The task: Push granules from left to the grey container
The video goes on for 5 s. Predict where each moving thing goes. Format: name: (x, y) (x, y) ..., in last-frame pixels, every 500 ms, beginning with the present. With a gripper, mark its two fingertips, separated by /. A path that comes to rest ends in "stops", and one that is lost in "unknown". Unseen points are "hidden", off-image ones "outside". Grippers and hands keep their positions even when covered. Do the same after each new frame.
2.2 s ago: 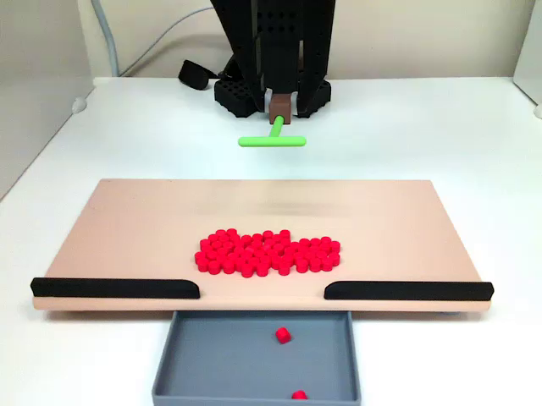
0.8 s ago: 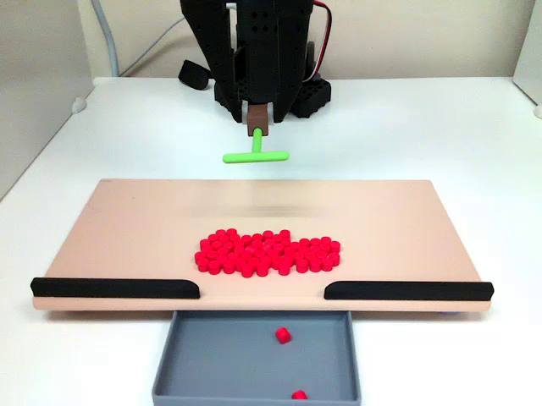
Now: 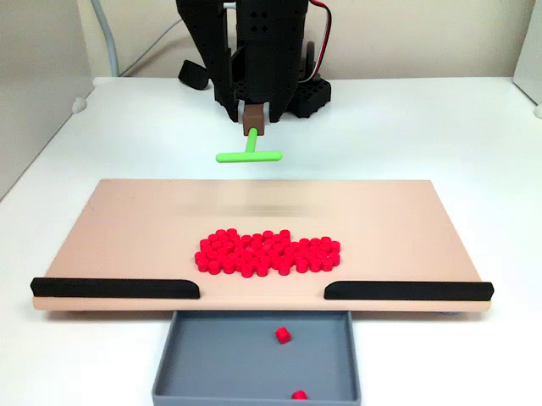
green T-shaped pusher with brown handle: (252, 138) (283, 137) (305, 141) (312, 151) (354, 179) (390, 199) (390, 221) (390, 228) (389, 239) (385, 241) (379, 242)
gripper: (244, 120)/(257, 120) (280, 118)/(294, 118) (303, 115)/(315, 118) (339, 131)/(348, 137) (394, 162)/(401, 169) (430, 185)/(437, 193) (428, 204)/(435, 213) (429, 211)/(436, 220) (429, 223)/(436, 233) (419, 228)/(426, 238) (409, 231)/(415, 241)

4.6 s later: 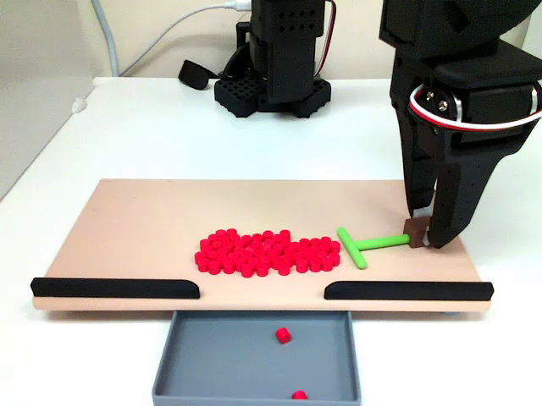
green T-shaped pusher with brown handle: (384, 241) (377, 243) (369, 244) (358, 246) (356, 247) (352, 248) (348, 250) (344, 251) (343, 252) (340, 254) (338, 255)
pile of red granules: (265, 253) (265, 253) (263, 253) (260, 254) (259, 254) (258, 254) (257, 255) stops
red granule: (327, 265) (326, 265) (325, 268) (324, 273) (322, 275) (319, 277) (315, 279) (313, 281) (312, 282) (311, 284) (310, 286)
gripper: (416, 229)/(422, 239) (406, 232)/(412, 241) (395, 235)/(399, 244) (387, 236)/(392, 246) (384, 237)/(389, 248) (383, 237)/(389, 246) (375, 238)/(381, 247) (371, 239)/(377, 248) (366, 240)/(373, 250) (364, 240)/(371, 250) (361, 241)/(368, 251)

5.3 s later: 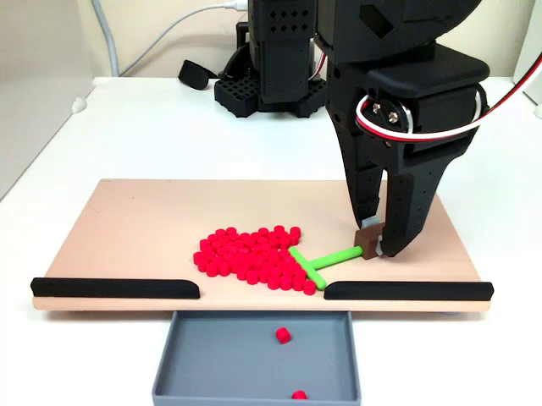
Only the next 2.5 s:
green T-shaped pusher with brown handle: (337, 255) (336, 256) (344, 210) (343, 132) (319, 90) (284, 87)
red granule: (309, 288) (308, 288) (310, 348) (311, 388) stops
gripper: (357, 242)/(364, 252) (356, 243)/(364, 253) (374, 200)/(383, 208) (366, 102)/(381, 106) (313, 65)/(327, 66) (272, 72)/(287, 72)

